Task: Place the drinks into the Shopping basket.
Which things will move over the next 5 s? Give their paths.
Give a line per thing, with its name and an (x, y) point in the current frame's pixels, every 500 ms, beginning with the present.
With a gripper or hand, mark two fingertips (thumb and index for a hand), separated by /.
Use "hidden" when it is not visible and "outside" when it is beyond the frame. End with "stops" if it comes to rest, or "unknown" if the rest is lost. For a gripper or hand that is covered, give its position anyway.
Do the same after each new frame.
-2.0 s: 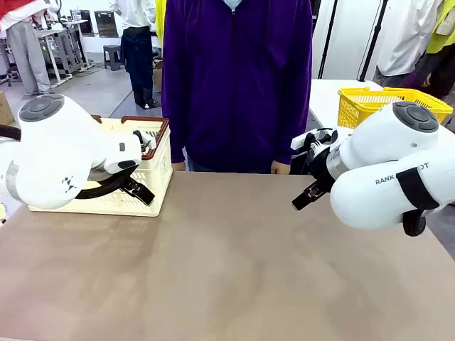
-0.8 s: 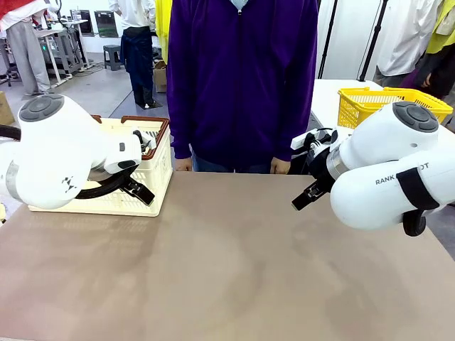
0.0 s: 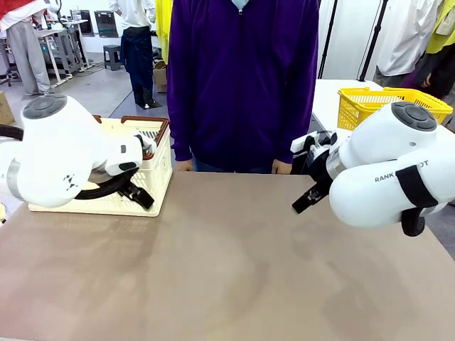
blue drink can: hidden hidden hidden hidden (387, 119) (367, 97) (261, 135) (283, 174) (359, 272) (365, 291) (369, 302)
hand on the left: (192, 175)/(187, 182) (192, 176)/(187, 183) (193, 178)/(188, 184) (201, 184)/(196, 190) (200, 181)/(195, 188) (243, 157)/(243, 166) (254, 132)/(261, 147) (239, 148)/(235, 163) (203, 155)/(200, 161) (195, 161)/(193, 167) (191, 165)/(188, 170)
hand on the right: (273, 174)/(278, 180) (274, 174)/(278, 180) (283, 156)/(287, 159) (400, 103)/(414, 97) (382, 107)/(400, 104) (357, 82)/(375, 80) (258, 123)/(261, 134) (278, 181)/(283, 192) (338, 261)/(362, 280) (320, 233)/(342, 248) (304, 210)/(321, 221)
robot's left gripper: (149, 207)/(126, 192) (157, 217)/(137, 219) (7, 110)/(8, 146) outside outside stops
robot's right gripper: (318, 194)/(295, 209) (327, 229)/(306, 223) outside outside outside stops

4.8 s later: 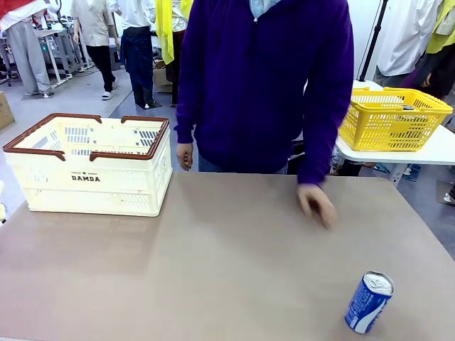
hand on the left: (191, 165)/(188, 170) outside outside outside outside (210, 183)/(204, 190) (207, 182)/(202, 189) (203, 180)/(198, 187) (202, 180)/(196, 188) (205, 182)/(199, 189) (208, 180)/(201, 187)
hand on the right: (310, 216)/(330, 228) (294, 202)/(309, 211) (278, 188)/(288, 195) (262, 173)/(267, 178) (270, 173)/(275, 177) (278, 173)/(283, 177) (281, 173)/(286, 176) (282, 173)/(287, 177) (286, 170)/(290, 174) (392, 105)/(407, 100) (394, 120)/(409, 121)
robot's right gripper: outside outside outside/(434, 167) (446, 221)/(410, 195) (436, 227)/(387, 215) (441, 256)/(388, 243) (429, 261)/(377, 249) (414, 272)/(361, 260) (409, 299)/(356, 287) (407, 302)/(356, 291) (401, 306)/(352, 295)

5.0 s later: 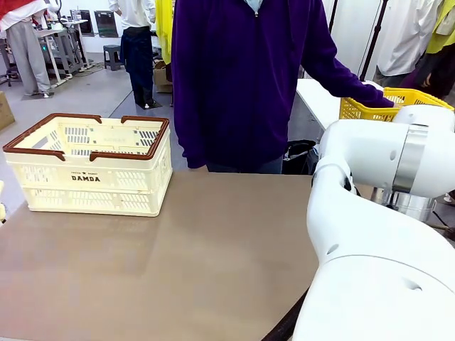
blue drink can: hidden hidden hidden hidden hidden hidden (384, 215) (269, 201) (396, 230) (431, 242) (339, 221)
green drink can: hidden (405, 81) (339, 106) (240, 136) (218, 161) (197, 187) (176, 212) (124, 251) (114, 259) stops
hand on the left: (208, 180)/(201, 187) (207, 175)/(201, 183) (234, 163)/(234, 172) (237, 131)/(247, 148) (222, 161)/(221, 175) (206, 191)/(195, 202) (190, 221)/(169, 229) (139, 266)/(114, 269) (157, 256)/(124, 254) (201, 188)/(190, 192) (203, 174)/(198, 181)
hand on the right: (394, 120)/(409, 121) (410, 75)/(417, 67) (330, 96)/(347, 105) (243, 121)/(240, 140) (257, 139)/(257, 152) (271, 156)/(274, 165) (285, 173)/(291, 178) (286, 166)/(289, 170) (288, 169)/(291, 173) (291, 176)/(296, 181) (287, 175)/(291, 181)
robot's right gripper: (401, 306)/(352, 295) (399, 306)/(354, 297) (391, 309)/(361, 303) (395, 302)/(366, 294) (447, 233)/(418, 219) (450, 239)/(421, 226) (401, 214)/(377, 206) (256, 195)/(236, 193) (434, 216)/(409, 208) outside (373, 208)/(349, 201)

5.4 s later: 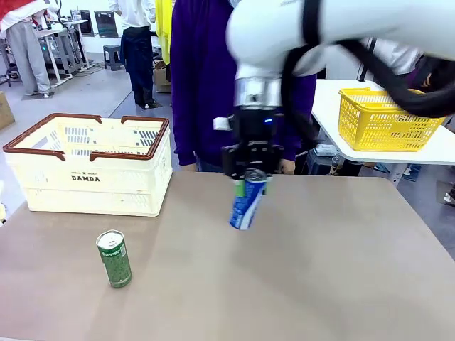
blue drink can: (248, 200) (204, 223) (200, 225) stops
hand on the left: (197, 177)/(191, 183) outside outside outside (210, 178)/(205, 185) (212, 177)/(206, 184) stops
hand on the right: (281, 173)/(286, 178) (281, 175)/(286, 181) (285, 175)/(290, 181) (289, 175)/(294, 181) (293, 175)/(298, 182) stops
robot's left gripper: outside outside outside outside outside outside outside outside outside (160, 115)/(121, 137) (209, 167)/(170, 168)
robot's right gripper: (262, 194)/(241, 197) (211, 220)/(191, 225) (212, 218)/(191, 223) (225, 192)/(190, 195) (323, 139)/(284, 122) outside outside stops

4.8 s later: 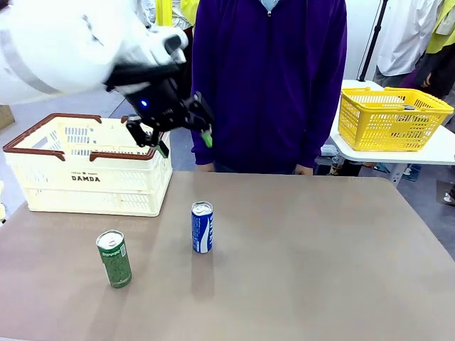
blue drink can: (202, 227) (202, 227) (202, 227) (202, 227) (202, 227) (202, 227) (202, 228) (203, 223) (201, 209) (183, 186) (153, 157)
hand on the right: (296, 175)/(301, 182) (296, 175)/(301, 182) (296, 175)/(301, 182) (296, 175)/(301, 182) (296, 175)/(301, 182) (296, 175)/(301, 182) (296, 175)/(301, 182) (296, 175)/(301, 182) (296, 175)/(301, 182) (300, 168)/(304, 176) (308, 157)/(310, 166)
robot's left gripper: (208, 147)/(169, 155) (210, 168)/(171, 169) (212, 193)/(173, 191) (220, 217)/(183, 213) (218, 221)/(184, 216) (223, 225)/(189, 220) (222, 225)/(188, 221) (215, 225)/(194, 222) (214, 220)/(193, 217) (178, 104)/(155, 103) (125, 99)/(104, 101)

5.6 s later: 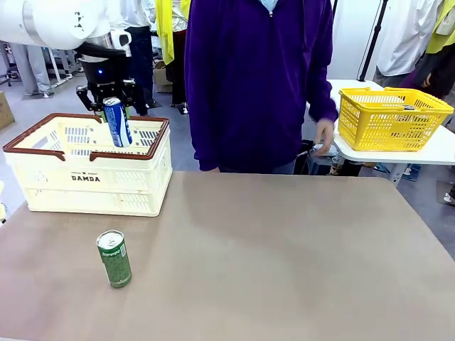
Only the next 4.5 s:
blue drink can: (117, 123) (118, 147) (122, 172) (126, 171) stops
blue drink can: (403, 124) (403, 124) (403, 124) (403, 124) (400, 114) (376, 87) (303, 103) (258, 115) (269, 171) (322, 201)
hand on the left: (219, 181)/(213, 188) (220, 182)/(214, 188) (212, 180)/(206, 187) (217, 181)/(211, 188) (218, 182)/(213, 188) (231, 175)/(227, 182) (251, 143)/(255, 153) (253, 108)/(265, 126) (271, 162)/(268, 180) (315, 191)/(327, 208)
hand on the right: (316, 143)/(318, 154) (395, 110)/(406, 112) (408, 117)/(422, 117) (412, 108)/(427, 95) (399, 106)/(410, 99) (382, 77)/(389, 75) (307, 90)/(312, 101) (270, 107)/(269, 120) (298, 172)/(304, 176) (300, 169)/(304, 174)
robot's left gripper: (126, 118)/(106, 120) (129, 137)/(110, 137) (129, 170)/(112, 170) (134, 168)/(117, 169) (138, 163)/(111, 164) (121, 127)/(91, 132) (17, 96)/(7, 124) outside outside outside

